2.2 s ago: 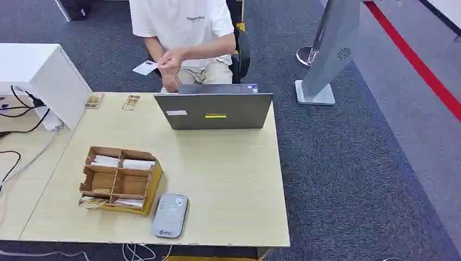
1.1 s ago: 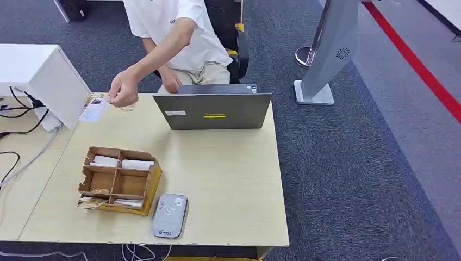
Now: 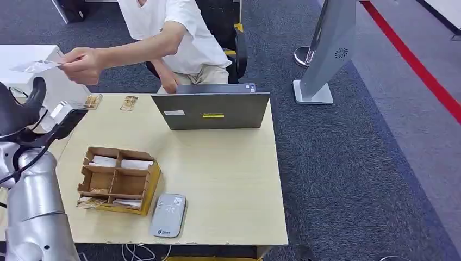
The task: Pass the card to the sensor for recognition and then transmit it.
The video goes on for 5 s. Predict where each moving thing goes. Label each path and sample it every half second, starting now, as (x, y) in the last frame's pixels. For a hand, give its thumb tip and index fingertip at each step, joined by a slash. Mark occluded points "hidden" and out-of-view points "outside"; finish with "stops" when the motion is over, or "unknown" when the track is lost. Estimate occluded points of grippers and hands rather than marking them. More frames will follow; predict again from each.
white ID card: (35, 67) (46, 83) (48, 88) (44, 86) (44, 87) (65, 101) (111, 136) (139, 173) (147, 191) (149, 201) (152, 210)
robot hand: (40, 79)/(0, 56) (50, 89)/(7, 32) (56, 90)/(24, 47) (51, 88)/(42, 73) (54, 88)/(51, 81) (77, 100)/(74, 94) (119, 136)/(116, 129) (144, 173)/(142, 166) (151, 192)/(149, 185) (155, 201)/(152, 195) (155, 209)/(154, 202)
human hand (as seen in image) on the left: (179, 84)/(175, 94) (179, 84)/(175, 94) (179, 84)/(175, 94) (179, 84)/(175, 94) (179, 77)/(179, 85) (183, 68)/(187, 77) (193, 66)/(195, 74) stops
human hand (as seen in image) on the right: (56, 61)/(58, 67) (64, 75)/(67, 78) (63, 80)/(66, 84) (58, 79)/(60, 83) (117, 71)/(119, 77) (173, 65)/(172, 74) (189, 64)/(186, 76) (189, 67)/(187, 77) (186, 66)/(183, 77) stops

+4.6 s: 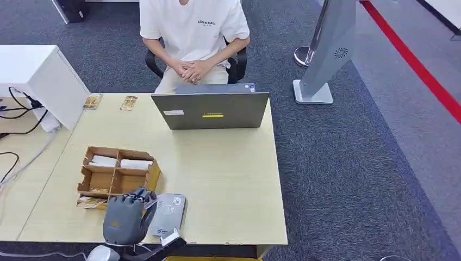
white ID card: (149, 203) (153, 211) (154, 217) (153, 211) (149, 195) (124, 137) (94, 87) (81, 70) (88, 65) (149, 66) (186, 72)
robot hand: (154, 203)/(153, 195) (156, 211)/(154, 203) (156, 217)/(155, 211) (154, 211)/(153, 204) (149, 196)/(149, 188) (126, 140)/(125, 131) (95, 91)/(93, 80) (79, 74)/(79, 62) (81, 78)/(81, 54) (97, 91)/(94, 50) (108, 110)/(99, 65)
human hand (as seen in image) on the left: (192, 66)/(192, 75) (192, 66)/(193, 75) (192, 66)/(193, 75) (194, 64)/(195, 75) (196, 65)/(196, 75) (192, 72)/(192, 81) (189, 77)/(188, 85) (189, 78)/(187, 86) (189, 78)/(187, 86) (186, 74)/(185, 81) (185, 72)/(189, 79)
human hand (as seen in image) on the right: (184, 66)/(181, 77) (185, 66)/(182, 77) (185, 66)/(182, 77) (187, 66)/(184, 76) (189, 67)/(186, 77) (179, 68)/(173, 77) (129, 62)/(124, 71) (84, 62)/(91, 70) (93, 61)/(94, 66) (153, 65)/(149, 70) (190, 72)/(188, 78)

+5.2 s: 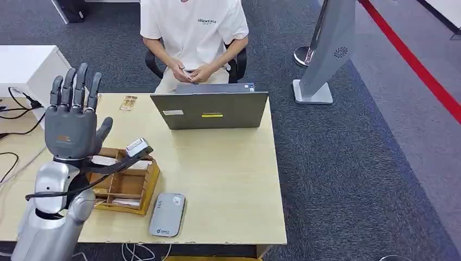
white ID card: (187, 74) (194, 75) stops
robot hand: (109, 118)/(98, 73) (123, 161)/(122, 120) (133, 195)/(134, 153) (135, 216)/(135, 173) (126, 223)/(122, 178) (111, 227)/(102, 182) (94, 230)/(81, 186) (84, 231)/(67, 187) (83, 227)/(65, 184) (85, 224)/(68, 182) (88, 221)/(70, 179)

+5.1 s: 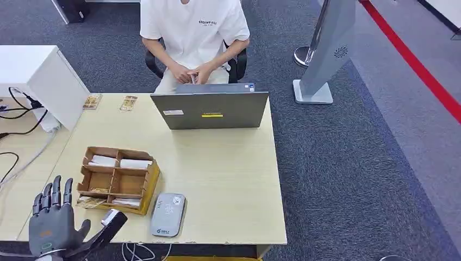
gold patterned card: (91, 203) (91, 203) (91, 203) (91, 203) (91, 203) (94, 206) (106, 195) (112, 174) (97, 120) (81, 96) (88, 83)
robot hand: (88, 220)/(71, 178) (90, 216)/(73, 175) (92, 218)/(76, 177) (91, 211)/(84, 191) (88, 206)/(89, 200) (90, 210)/(91, 203) (98, 201)/(101, 193) (102, 182)/(105, 174) (88, 127)/(90, 119) (76, 101)/(77, 90) (74, 103)/(71, 74)
human hand (as seen in image) on the right: (189, 73)/(197, 82) (189, 73)/(197, 82) (189, 73)/(197, 82) (189, 73)/(197, 82) (189, 73)/(197, 82) (192, 66)/(192, 79) (157, 86)/(152, 102) (126, 101)/(116, 120) (108, 93)/(98, 120) (83, 89)/(79, 104) (88, 80)/(81, 88)

